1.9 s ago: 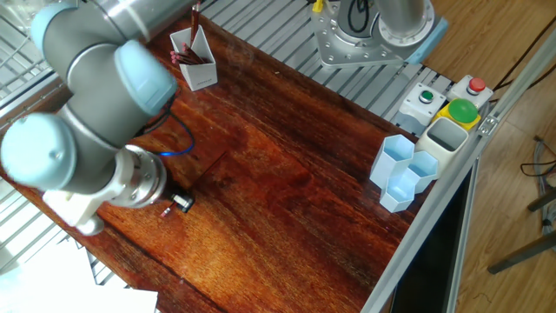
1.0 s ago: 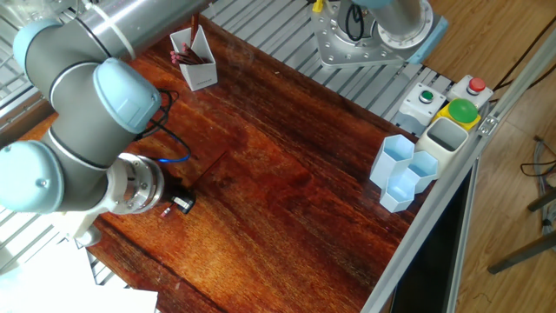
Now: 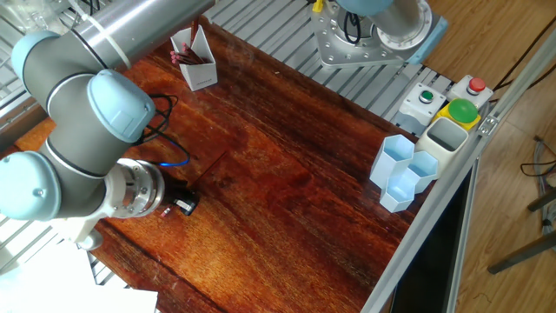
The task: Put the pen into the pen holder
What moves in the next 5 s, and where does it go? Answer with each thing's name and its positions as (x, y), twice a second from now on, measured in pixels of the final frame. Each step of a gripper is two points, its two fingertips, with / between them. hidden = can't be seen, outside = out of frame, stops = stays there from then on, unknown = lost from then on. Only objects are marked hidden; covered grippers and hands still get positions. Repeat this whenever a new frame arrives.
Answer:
red pencil with pink eraser: (195, 183) (194, 183) (189, 181) (188, 160) (186, 158) (185, 171) (186, 154) (176, 118) (174, 128) (174, 140) (179, 126)
gripper: (193, 193)/(183, 185) (188, 193)/(186, 191) (184, 192)/(184, 192) (186, 170)/(185, 170) (184, 153)/(183, 153) (181, 175)/(181, 175) (184, 166)/(184, 166) (172, 118)/(172, 118) (173, 127)/(173, 127) (171, 144)/(171, 144) (179, 126)/(179, 126)

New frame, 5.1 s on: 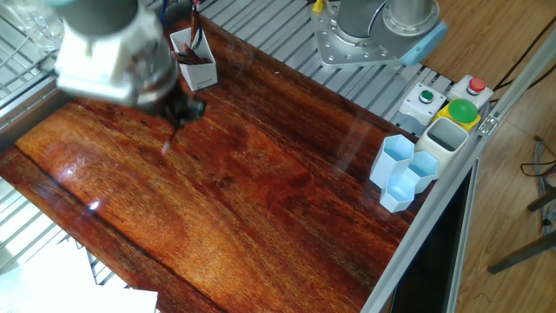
red pencil with pink eraser: (181, 122) (175, 65) (172, 57) (168, 37) (162, 16) (148, 11) (139, 11) (140, 16) (144, 29) (150, 32) (153, 37)
gripper: (180, 121)/(179, 121) (175, 69)/(175, 69) (175, 53)/(174, 53) (166, 45)/(165, 45) (161, 13)/(160, 13) (148, 11)/(148, 11) (136, 10)/(135, 10) (139, 14)/(139, 14) (144, 30)/(143, 30) (150, 32)/(150, 32) (147, 35)/(147, 35)

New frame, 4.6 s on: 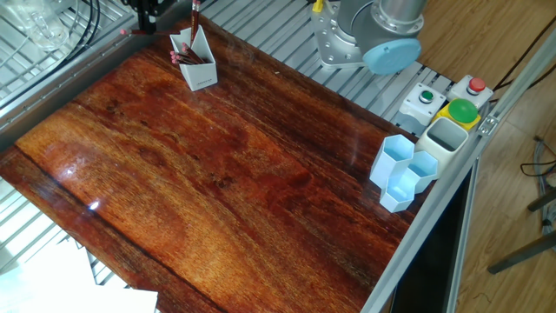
red pencil with pink eraser: (150, 32) (154, 38) (158, 43) (164, 51) (168, 56) (169, 57) (169, 56) (171, 49) (175, 48) (174, 50) (174, 53)
gripper: (150, 32)/(150, 32) (147, 35)/(147, 35) (151, 39)/(150, 39) (162, 48)/(161, 48) (165, 56)/(164, 56) (166, 57)/(165, 56) (167, 55)/(166, 55) (168, 49)/(168, 49) stops

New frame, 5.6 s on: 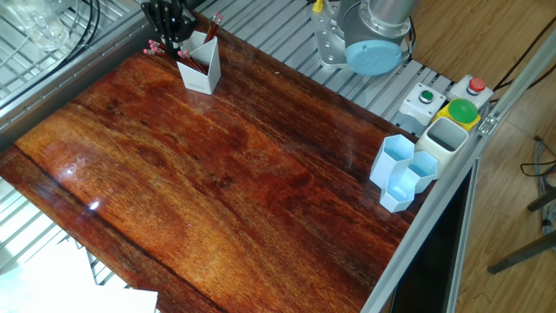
red pencil with pink eraser: (175, 57) (178, 65) (182, 82) stops
gripper: (175, 58)/(174, 58) (184, 58)/(176, 55) (190, 56)/(180, 51) (189, 49)/(179, 45) (182, 33)/(178, 31) (176, 14)/(175, 14) (169, 14)/(169, 14) (174, 17)/(174, 17) (179, 18)/(178, 18) (180, 18)/(176, 18) (175, 39)/(175, 39)

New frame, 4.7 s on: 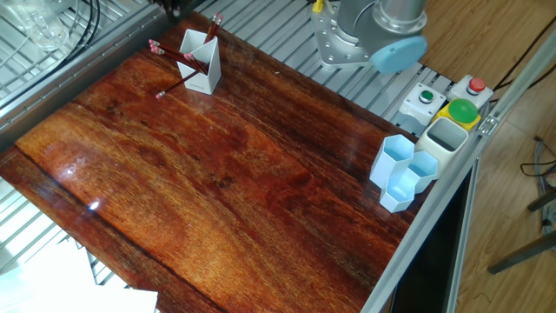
gripper: (178, 24)/(175, 23) (175, 39)/(174, 39) (171, 38)/(171, 38) (167, 53)/(166, 53) (161, 94)/(160, 94) (167, 101)/(166, 101) (162, 107)/(161, 107) (138, 126)/(138, 126) (137, 125)/(136, 124) (147, 119)/(146, 119) (163, 114)/(163, 114)

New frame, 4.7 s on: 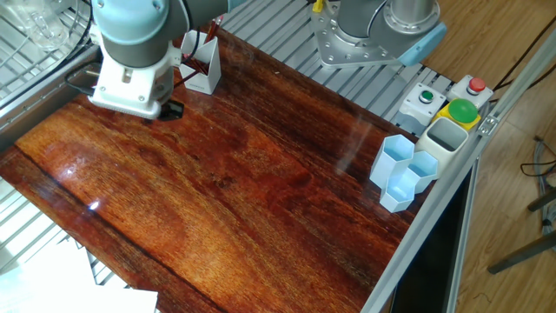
red pencil with pink eraser: (182, 82) (182, 82) (182, 82) (181, 81) (180, 79) (180, 79) (184, 92) (187, 99) stops
gripper: (151, 119)/(150, 119) (169, 111)/(168, 111) (167, 112)/(166, 112) (169, 102)/(169, 102) (173, 90)/(172, 90) (174, 83)/(174, 82) (173, 76)/(172, 76) (185, 79)/(172, 76) (195, 92)/(172, 87) (200, 92)/(177, 87) (204, 84)/(177, 79)

